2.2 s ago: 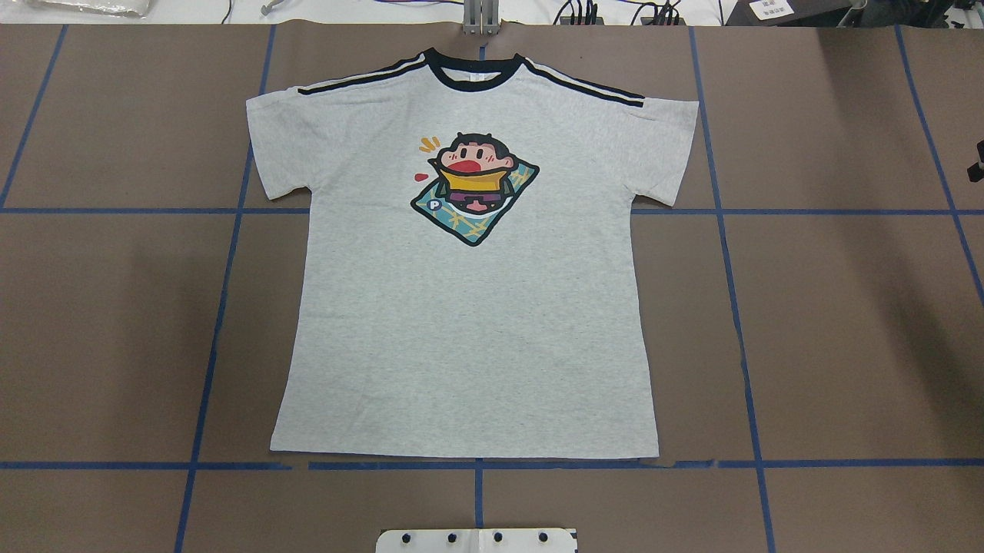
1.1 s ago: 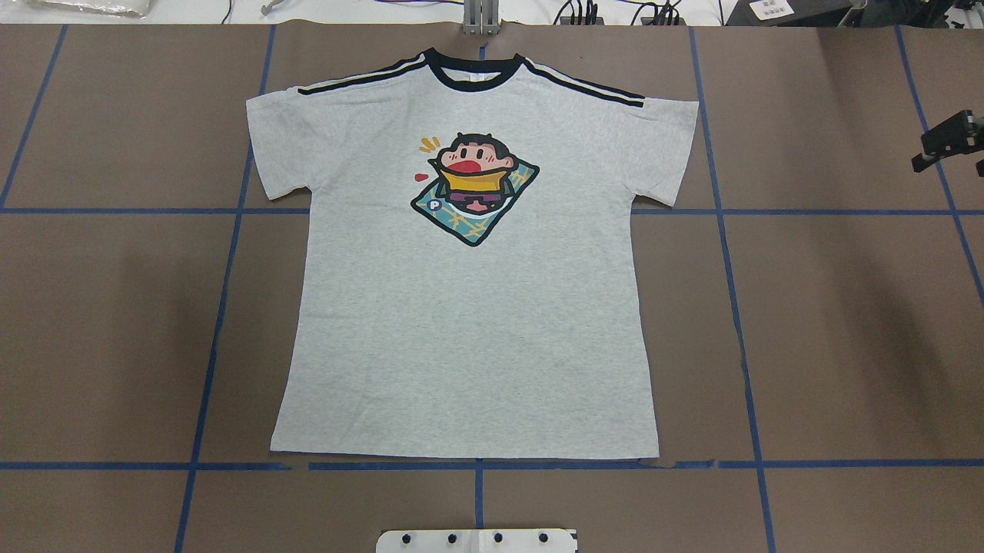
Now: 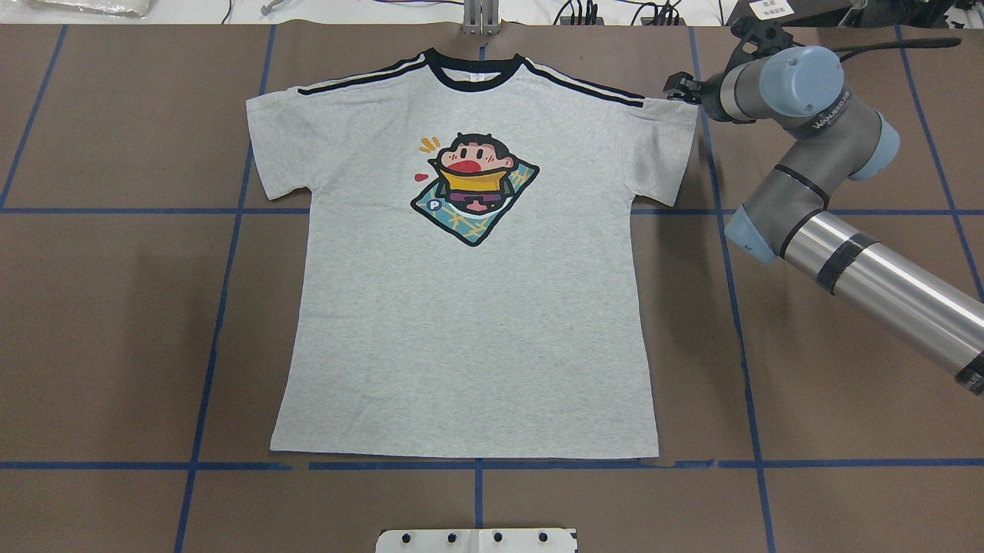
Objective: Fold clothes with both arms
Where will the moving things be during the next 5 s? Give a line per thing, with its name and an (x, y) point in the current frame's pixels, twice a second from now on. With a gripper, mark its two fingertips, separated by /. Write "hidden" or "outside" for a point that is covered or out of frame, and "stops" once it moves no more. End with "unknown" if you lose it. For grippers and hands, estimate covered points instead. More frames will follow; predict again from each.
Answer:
robot's left gripper: outside outside outside outside outside outside outside (29, 113)/(84, 117) (142, 123)/(187, 117) (213, 121)/(246, 111) (234, 113)/(260, 104)
robot's right gripper: (672, 95)/(710, 111) (676, 93)/(709, 106) (682, 100)/(702, 107) (671, 96)/(672, 97) (596, 95)/(597, 95) (566, 99)/(566, 99) (540, 92)/(560, 99) (517, 82)/(565, 101) (564, 115)/(615, 134) (611, 140)/(661, 159) (624, 146)/(675, 164)

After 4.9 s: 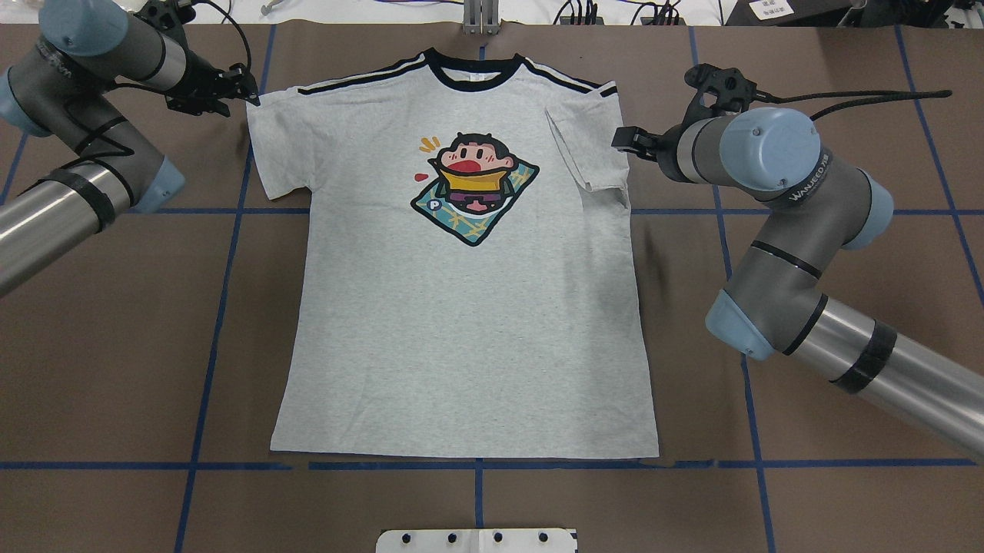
robot's left gripper: (230, 113)/(258, 104) (245, 112)/(265, 105) (244, 108)/(264, 102) (244, 106)/(262, 101) (249, 105)/(258, 102) (252, 103)/(256, 102) (271, 95)/(271, 95) (314, 78)/(314, 77) (365, 95)/(365, 94) (386, 93)/(386, 93) (396, 96)/(398, 95)

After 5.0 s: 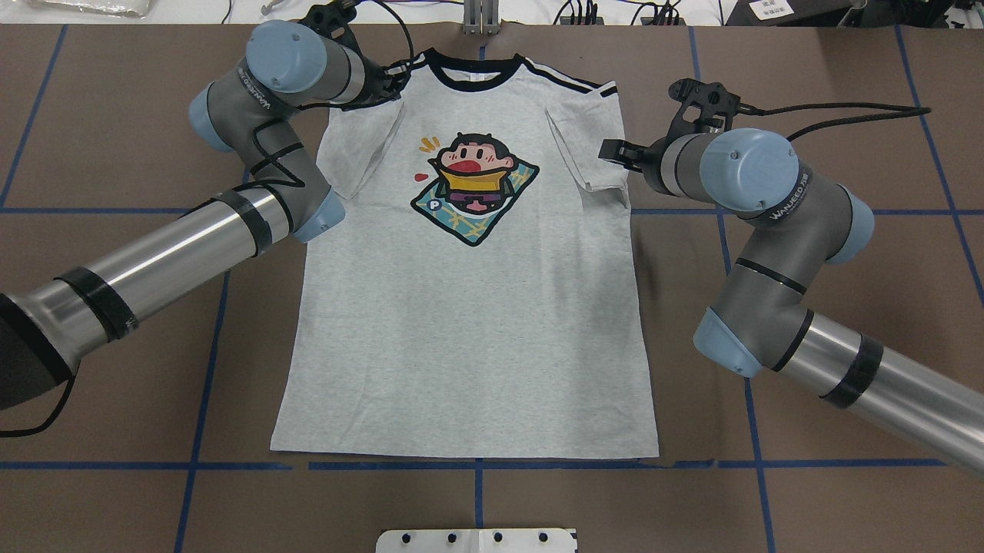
robot's left gripper: (396, 96)/(399, 95) (392, 103)/(425, 85) (368, 150)/(405, 131) (358, 172)/(395, 154) (354, 177)/(392, 159) (350, 179)/(387, 161) (346, 182)/(384, 164) (344, 183)/(382, 165) (344, 183)/(381, 165) (332, 249)/(370, 229) (283, 389)/(320, 365)
robot's right gripper: (610, 155)/(661, 171) (598, 197)/(650, 218) (585, 315)/(637, 346) (611, 376)/(655, 418) (629, 424)/(671, 463) (635, 436)/(673, 470) (634, 439)/(669, 470) (639, 445)/(659, 462) (649, 451)/(649, 452) stops

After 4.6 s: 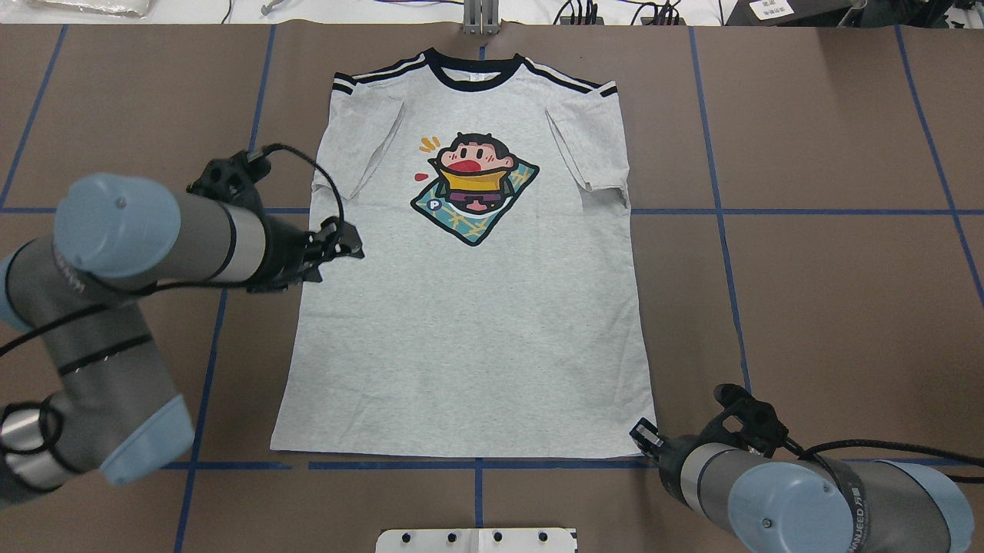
grey cartoon T-shirt: (469, 267) (469, 267) (469, 267) (469, 267) (469, 267) (473, 272) (480, 282) (487, 292) (495, 313) (503, 342) (501, 318)
robot's left gripper: (322, 276)/(360, 255) (277, 403)/(313, 380) (265, 453)/(298, 431) (265, 457)/(292, 439) (264, 458)/(290, 440) (271, 456)/(291, 443) (281, 445)/(282, 445) (293, 452)/(294, 451) (304, 508)/(305, 507) (301, 531)/(302, 530) (294, 446)/(294, 445)
robot's right gripper: (649, 448)/(649, 449) (649, 448)/(649, 449) (649, 447)/(650, 448) (650, 442)/(651, 442) (651, 441)/(651, 441) (651, 439)/(651, 439) (651, 438)/(651, 438) (672, 452)/(673, 453) (701, 518)/(702, 518) (731, 532)/(732, 533) (732, 446)/(732, 447)

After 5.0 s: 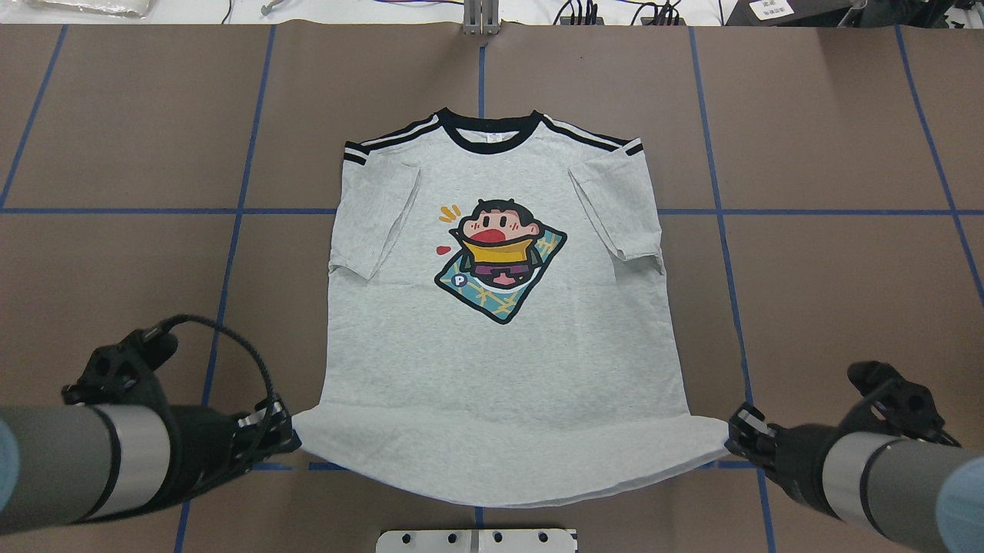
grey cartoon T-shirt: (501, 318) (499, 284) (498, 249) (497, 229) (496, 221) (495, 214) stops
robot's left gripper: (295, 443)/(295, 442) (315, 281)/(316, 280) (316, 189)/(317, 189) (336, 163)/(337, 162) (334, 150)/(335, 150) (333, 139)/(333, 138) (327, 139)/(329, 138) (310, 132)/(322, 126) (305, 130)/(323, 120) stops
robot's right gripper: (731, 444)/(731, 445) (679, 295)/(679, 295) (677, 199)/(678, 199) (655, 153)/(655, 153) (647, 129)/(647, 130) (654, 118)/(654, 119) (645, 117)/(646, 118) (642, 99)/(657, 111) (647, 173)/(669, 193) (642, 250)/(670, 275) (644, 272)/(672, 295)

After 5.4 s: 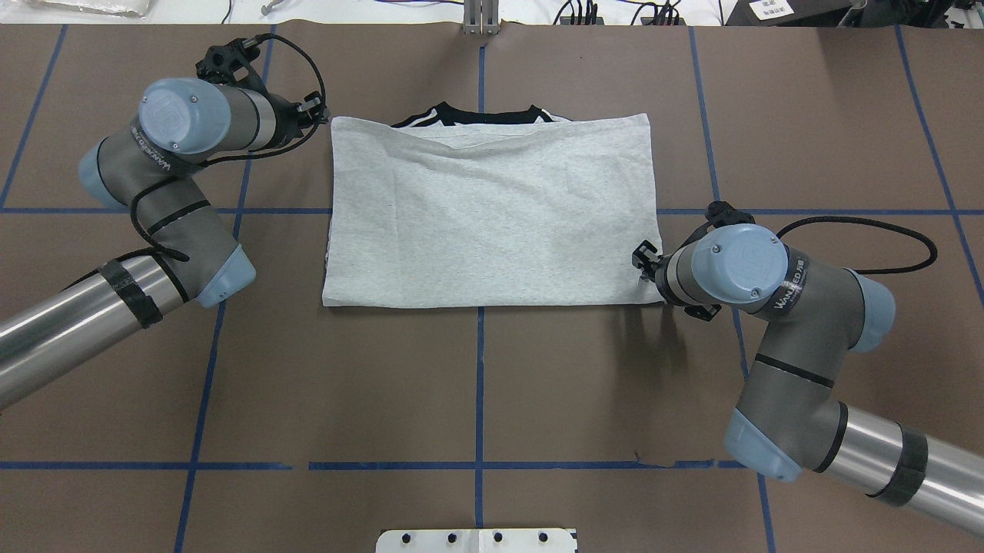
grey cartoon T-shirt: (494, 210) (497, 217) (515, 258) (544, 372) (547, 386) (547, 386) (547, 386) (547, 385) (527, 364) (492, 318) (480, 284)
robot's left gripper: (301, 132)/(324, 119) (300, 133)/(323, 120) (318, 146)/(341, 132) (340, 184)/(363, 166) (354, 265)/(381, 244) (345, 326)/(375, 302) (344, 351)/(371, 330) (352, 341)/(353, 341) (343, 278)/(343, 278) (363, 163)/(363, 162) (385, 110)/(386, 110)
robot's right gripper: (646, 274)/(672, 297) (654, 284)/(656, 285) (651, 373)/(653, 374) outside outside (604, 436)/(661, 488) (583, 359)/(633, 412) (577, 355)/(627, 409) (576, 355)/(626, 409) (576, 350)/(626, 405) (576, 340)/(624, 393)

